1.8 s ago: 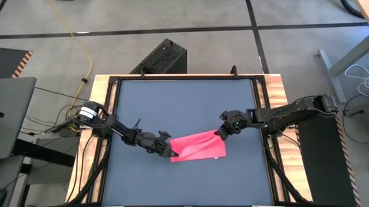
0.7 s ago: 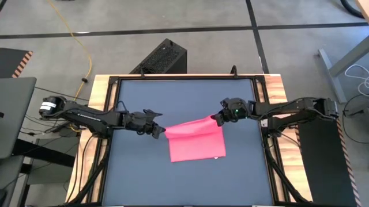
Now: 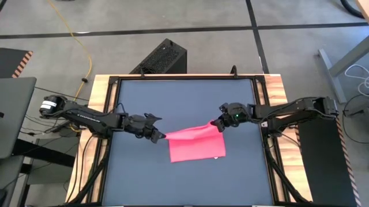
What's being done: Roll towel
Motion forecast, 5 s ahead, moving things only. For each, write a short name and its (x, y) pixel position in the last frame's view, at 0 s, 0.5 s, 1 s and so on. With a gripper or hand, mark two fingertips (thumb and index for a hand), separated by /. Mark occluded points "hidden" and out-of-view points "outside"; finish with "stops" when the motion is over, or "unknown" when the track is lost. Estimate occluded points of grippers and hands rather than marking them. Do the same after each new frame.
pink towel: (196, 143) (197, 145) (198, 145) (198, 145) (198, 145) (199, 143) (195, 138) stops
robot's left gripper: (166, 136)/(166, 136) (170, 144)/(170, 144) (172, 155)/(172, 155) (172, 155)/(172, 155) (167, 157)/(167, 157) (173, 144)/(173, 144) (165, 124)/(165, 124) (161, 126)/(161, 126) (165, 136)/(165, 136) (163, 124)/(163, 124) (156, 123)/(156, 123)
robot's right gripper: (210, 124)/(211, 124) (212, 127)/(212, 127) (213, 127)/(213, 127) (213, 128)/(213, 127) (213, 128)/(213, 128) (212, 119)/(212, 119) (213, 114)/(213, 114) stops

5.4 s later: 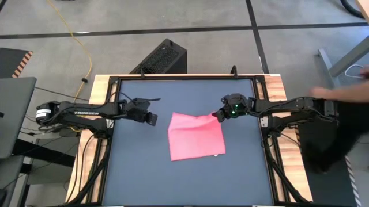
hand on the left: (311, 90)/(308, 93) (261, 41)/(260, 45) (235, 32)/(237, 36) outside outside outside outside outside outside outside outside
robot's left gripper: (156, 118)/(156, 118) (164, 116)/(164, 116) (163, 116)/(163, 116) (164, 117)/(164, 117) (167, 116)/(167, 116) stops
robot's right gripper: (212, 115)/(212, 115) (212, 112)/(213, 112) (213, 106)/(218, 105) (217, 107)/(222, 106) (217, 109)/(221, 108) (215, 109)/(218, 107) (219, 113)/(220, 108) (217, 112)/(218, 107) (218, 107)/(220, 102) (219, 109)/(220, 104) (217, 113)/(219, 108)

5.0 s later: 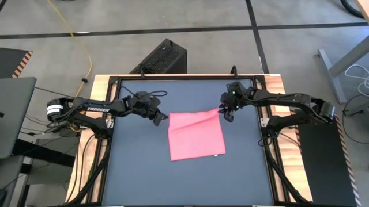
robot's right gripper: (217, 113)/(219, 108) (214, 114)/(215, 109) (214, 104)/(216, 99) (211, 111)/(213, 107) (209, 108)/(210, 107) (208, 109)/(209, 108) (207, 112)/(208, 111) (207, 111)/(208, 110) (207, 111)/(208, 110) (208, 109)/(208, 108) (207, 104)/(207, 104)

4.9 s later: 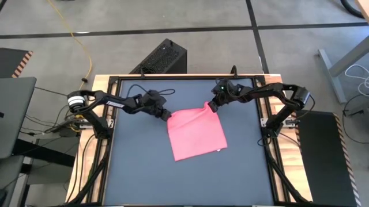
pink towel: (197, 132) (197, 130) (199, 133) (200, 134) (200, 137) (202, 140) stops
robot's left gripper: (172, 116)/(172, 116) (173, 114)/(173, 114) (174, 126)/(174, 126) (174, 133)/(174, 133) (174, 133)/(174, 133) (174, 133)/(174, 133) (173, 133)/(173, 133) stops
robot's right gripper: (207, 105)/(208, 105) (207, 102)/(207, 102) (214, 108)/(214, 108) (213, 111)/(213, 110) (217, 126)/(218, 125) (221, 134)/(221, 134) (225, 138)/(227, 136) (224, 145)/(229, 140) (222, 147)/(227, 142) (225, 148)/(231, 144) (227, 152)/(233, 149)

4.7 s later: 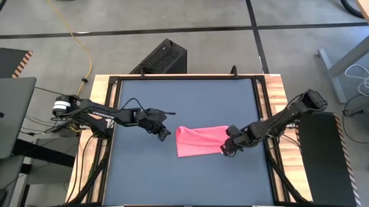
robot's left gripper: (171, 134)/(171, 134) (171, 134)/(171, 134) (171, 134)/(171, 134) (172, 134)/(172, 134) (173, 136)/(174, 138) (176, 136)/(177, 140) (178, 134)/(179, 138) (179, 137)/(180, 140) (179, 139)/(180, 141) (185, 139)/(185, 139) (189, 141)/(189, 141)
robot's right gripper: (226, 149)/(232, 146) (226, 149)/(232, 146) (228, 149)/(230, 148) (227, 147)/(231, 146) (233, 140)/(240, 137) (234, 140)/(241, 137) (234, 140)/(241, 137) (234, 139)/(241, 136) (234, 140)/(241, 136) (235, 139)/(242, 135) (238, 137)/(246, 133)

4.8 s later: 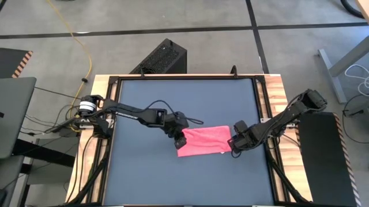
pink towel: (204, 141) (204, 141) (204, 141) (202, 142) (202, 143) (202, 146) stops
robot's left gripper: (186, 139)/(186, 139) (192, 145)/(192, 145) (182, 150)/(182, 150) (179, 154)/(179, 154) (183, 159)/(185, 161) (182, 162)/(186, 166) (187, 161)/(191, 164) (182, 151)/(185, 155) (173, 142)/(174, 148) stops
robot's right gripper: (236, 138)/(243, 134) (239, 137)/(246, 132) (240, 142)/(246, 136) (234, 146)/(240, 142) (238, 143)/(244, 138) (242, 137)/(248, 132) (241, 137)/(247, 132) (231, 141)/(236, 136) (217, 138)/(223, 136) (219, 146)/(224, 145) (222, 143)/(227, 142)

